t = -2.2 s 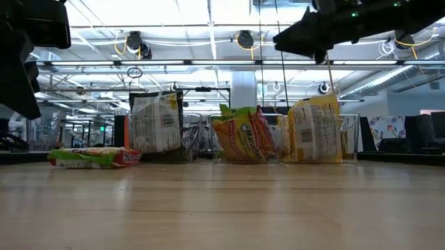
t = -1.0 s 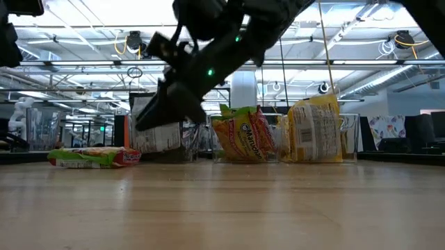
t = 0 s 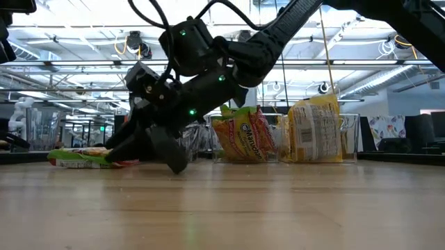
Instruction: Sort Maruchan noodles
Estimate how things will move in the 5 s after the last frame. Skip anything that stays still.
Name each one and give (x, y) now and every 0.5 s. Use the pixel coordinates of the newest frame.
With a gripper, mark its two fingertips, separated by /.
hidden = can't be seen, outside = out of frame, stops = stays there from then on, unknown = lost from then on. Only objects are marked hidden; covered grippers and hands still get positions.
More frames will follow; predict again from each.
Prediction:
green and red ramen packet: (95, 158) (95, 157) (98, 154) (101, 150) (99, 153) (103, 129) (133, 98) (177, 66) (217, 62) (231, 84) (227, 110)
robot's left gripper: outside outside outside outside outside outside outside outside (1, 45)/outside (4, 39)/(1, 32) (4, 40)/(1, 33)
robot's right gripper: (107, 162)/(107, 151) (117, 159)/(116, 148) (124, 169)/(124, 159) (126, 163)/(126, 163) (123, 160)/(123, 160) (118, 98)/(118, 98) (141, 47)/(141, 47) (184, 18)/(184, 18) (220, 30)/(220, 30) (236, 61)/(236, 61) (234, 87)/(234, 87)

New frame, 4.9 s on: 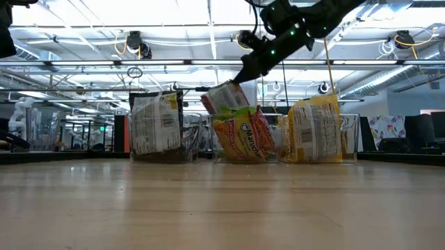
green and red ramen packet: (227, 108) (227, 120) stops
robot's left gripper: (4, 39)/(1, 33) (4, 40)/(1, 34) (4, 40)/(1, 34) (4, 39)/(0, 33) (3, 39)/outside (34, 42)/(32, 37) (37, 36)/(35, 31) (28, 36)/(26, 31) stops
robot's right gripper: (233, 82)/(233, 82) (237, 101)/(237, 101) (236, 102)/(236, 102) (235, 98)/(237, 98) (250, 38)/(253, 41) outside/(325, 6) outside/(347, 8) outside/(343, 3) stops

